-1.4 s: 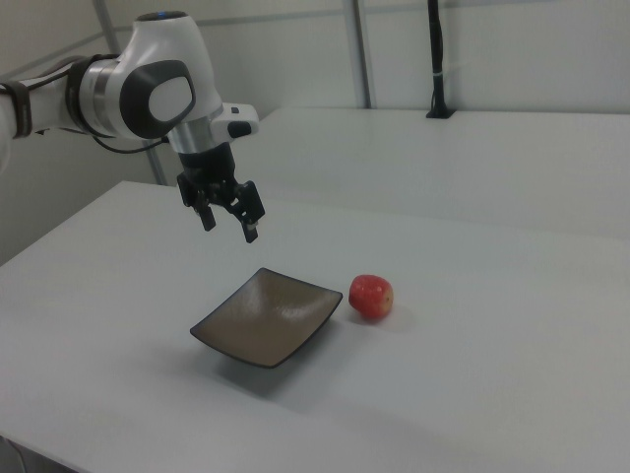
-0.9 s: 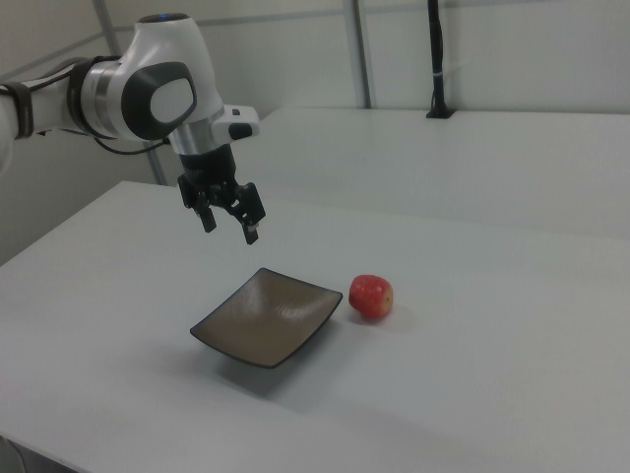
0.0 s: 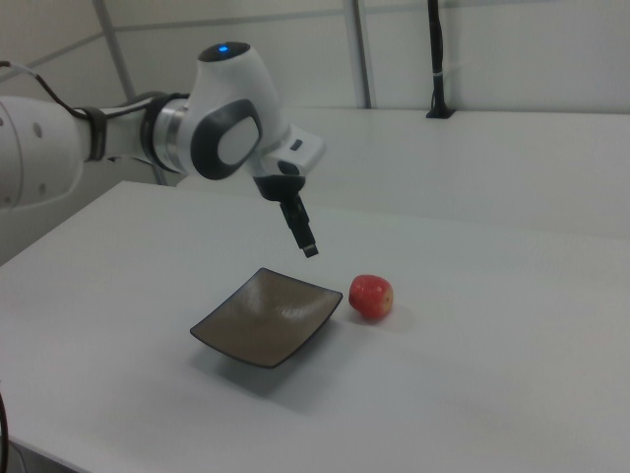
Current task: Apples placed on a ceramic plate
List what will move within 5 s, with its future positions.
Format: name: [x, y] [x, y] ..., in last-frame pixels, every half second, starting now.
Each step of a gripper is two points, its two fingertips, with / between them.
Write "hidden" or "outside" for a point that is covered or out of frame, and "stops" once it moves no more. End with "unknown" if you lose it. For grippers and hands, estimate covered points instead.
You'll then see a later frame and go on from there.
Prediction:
red apple: [371, 298] [371, 298] [370, 299] [367, 300] [369, 296] [373, 288] [381, 269] [350, 274] [318, 280] [292, 291] [270, 305]
gripper: [312, 254]/[301, 223] [353, 280]/[359, 242] [367, 302]/[376, 264] [369, 317]/[377, 281] [376, 313]/[382, 287] [380, 305]/[385, 279] [392, 283]/[397, 256] [365, 272]/[367, 245] [322, 287]/[323, 261] [314, 292]/[315, 258] [307, 293]/[299, 264]

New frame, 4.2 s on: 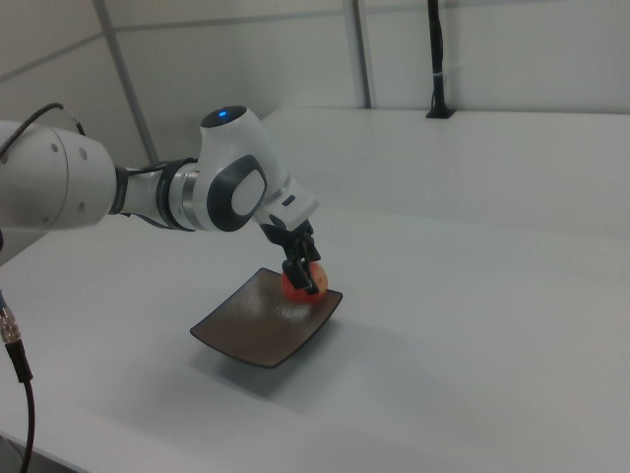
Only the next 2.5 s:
red apple: [304, 283] [282, 297] [264, 309] [269, 309] [268, 316] [266, 322]
gripper: [315, 291]/[316, 262] [314, 292]/[315, 258] [299, 287]/[282, 264] [289, 278]/[251, 271] [261, 271]/[220, 263] [247, 266]/[207, 257]

